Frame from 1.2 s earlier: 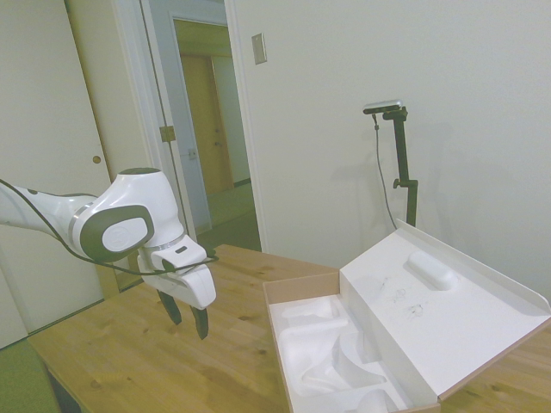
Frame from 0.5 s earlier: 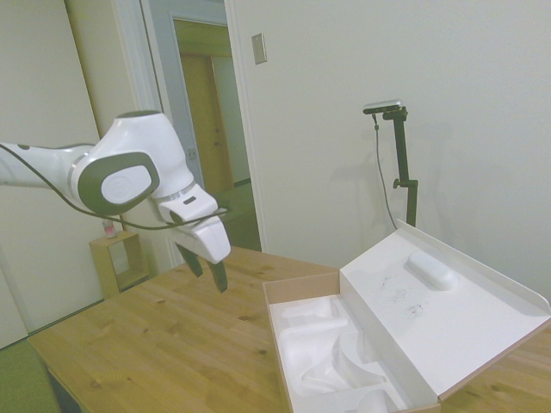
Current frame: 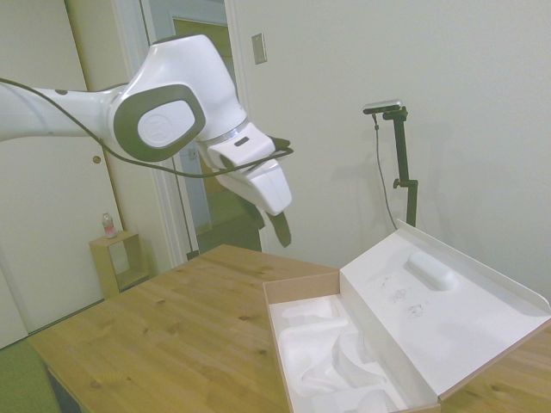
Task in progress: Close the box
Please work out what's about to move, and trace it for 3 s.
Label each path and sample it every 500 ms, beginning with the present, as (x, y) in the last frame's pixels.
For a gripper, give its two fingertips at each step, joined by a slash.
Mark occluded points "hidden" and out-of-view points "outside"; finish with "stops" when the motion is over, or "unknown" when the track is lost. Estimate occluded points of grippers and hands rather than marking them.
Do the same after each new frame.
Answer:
cardboard box with white interior: (394, 329) (394, 329) (394, 329) (394, 329) (394, 329) (394, 329) (382, 320)
gripper: (285, 243)/(263, 227) (379, 236)/(350, 218) (468, 222)/(429, 204) (549, 235)/(499, 217) outside/(521, 239) (549, 300)/(505, 272) (462, 272)/(430, 245)

